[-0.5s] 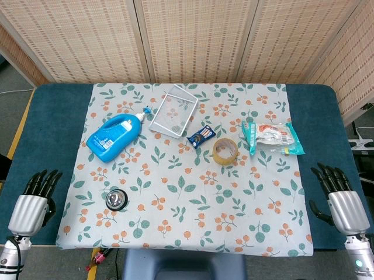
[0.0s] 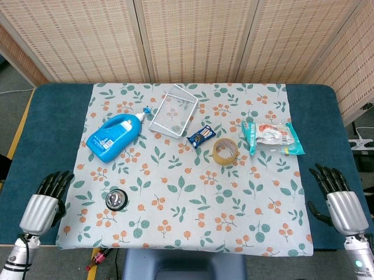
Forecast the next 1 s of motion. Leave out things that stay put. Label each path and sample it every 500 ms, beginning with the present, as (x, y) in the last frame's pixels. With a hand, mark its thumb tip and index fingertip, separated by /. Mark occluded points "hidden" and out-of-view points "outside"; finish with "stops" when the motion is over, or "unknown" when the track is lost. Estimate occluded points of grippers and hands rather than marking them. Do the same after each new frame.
left robot hand: (60, 201)/(74, 175) (108, 199)/(120, 176) (117, 205)/(129, 185)

